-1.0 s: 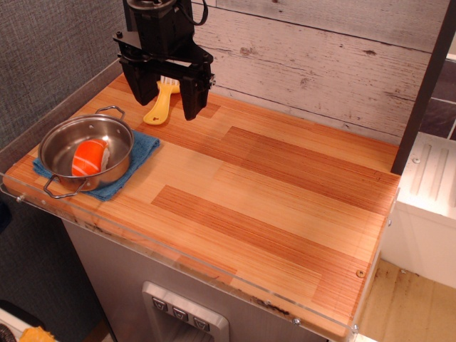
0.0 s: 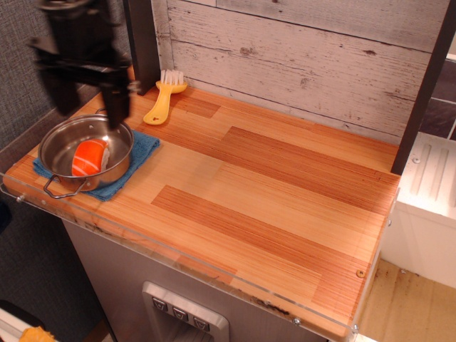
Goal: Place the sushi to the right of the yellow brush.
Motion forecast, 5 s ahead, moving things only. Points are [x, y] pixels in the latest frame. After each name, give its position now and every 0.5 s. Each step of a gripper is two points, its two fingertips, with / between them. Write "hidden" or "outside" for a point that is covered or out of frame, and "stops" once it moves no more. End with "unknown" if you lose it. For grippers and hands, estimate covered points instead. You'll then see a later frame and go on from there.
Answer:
orange salmon sushi: [90, 160] [90, 160] [90, 160] [90, 160] [90, 160] [89, 159] [81, 155] [96, 110] [174, 103] [191, 117] [199, 112]
black robot gripper: [67, 114]/[115, 128] [41, 135]/[89, 148] [38, 155]/[85, 165] [44, 151]/[92, 162] [51, 147]/[98, 157] [58, 159]/[104, 169] [64, 156]/[98, 165] [78, 112]/[114, 120] [157, 103]/[190, 113] [176, 117]/[203, 127] [183, 112]/[210, 123]

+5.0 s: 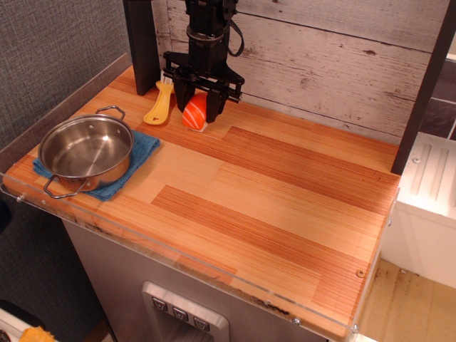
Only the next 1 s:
black robot gripper: [183, 112]/[210, 123] [178, 102]/[215, 115] [150, 77]/[194, 88]

